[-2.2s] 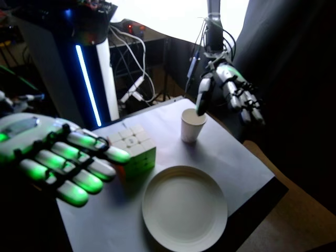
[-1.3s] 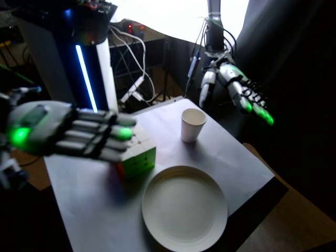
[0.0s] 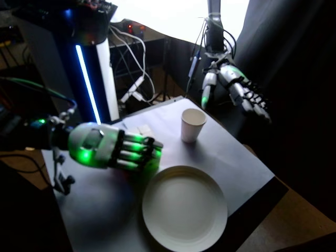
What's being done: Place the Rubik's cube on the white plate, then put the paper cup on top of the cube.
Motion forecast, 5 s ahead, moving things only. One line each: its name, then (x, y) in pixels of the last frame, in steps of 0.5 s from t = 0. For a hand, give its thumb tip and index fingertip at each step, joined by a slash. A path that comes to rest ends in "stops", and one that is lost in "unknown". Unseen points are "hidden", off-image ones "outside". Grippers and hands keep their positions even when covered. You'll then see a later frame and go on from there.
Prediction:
Rubik's cube: (133, 152) (131, 149) (151, 166) (171, 184) (191, 202) stops
white paper cup: (193, 125) (193, 125) (193, 125) (193, 125) (193, 125) (193, 125) (193, 125) (193, 125) (193, 125) (190, 129) (187, 132)
left robot hand: (128, 134)/(162, 146) (124, 130)/(152, 134) (141, 143)/(175, 152) (158, 156)/(197, 170) (175, 169)/(219, 187) (157, 153)/(202, 169) (121, 143)/(156, 158) (100, 148)/(120, 170) (102, 146)/(122, 168) stops
right robot hand: (204, 108)/(249, 111) (205, 109)/(249, 111) (205, 108)/(251, 112) (206, 108)/(253, 112) (206, 108)/(255, 112) (207, 108)/(254, 112) (201, 105)/(243, 111) (186, 96)/(227, 105) (177, 103)/(214, 116) (183, 113)/(205, 135) (183, 113)/(204, 134)

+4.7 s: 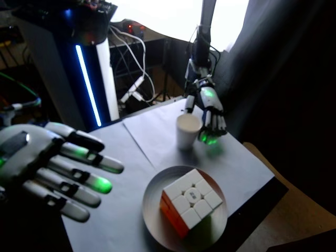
white paper cup: (188, 131) (186, 133) (184, 135) (184, 135) (183, 135) (182, 132) (191, 125) (212, 125) (209, 162) (203, 178) (199, 183)
left robot hand: (103, 146)/(123, 169) (104, 147)/(124, 167) (104, 149)/(125, 166) (105, 149)/(127, 164) (105, 150)/(126, 166) (105, 151)/(126, 167) (105, 151)/(128, 166) (106, 151)/(128, 168) (107, 151)/(130, 168) stops
right robot hand: (187, 114)/(203, 140) (181, 112)/(205, 130) (174, 110)/(207, 121) (167, 111)/(195, 123) (169, 124)/(188, 142) (169, 126)/(185, 135) (176, 119)/(191, 126) (193, 118)/(216, 122) (190, 150)/(216, 159) (184, 165)/(210, 180) (180, 169)/(206, 194)

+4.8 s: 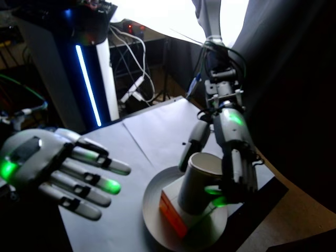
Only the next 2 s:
white paper cup: (200, 183) (197, 183) (194, 182) stops
right robot hand: (182, 170)/(206, 190) (177, 168)/(206, 201) (172, 166)/(206, 212) (168, 160)/(208, 214) (167, 136)/(218, 180)

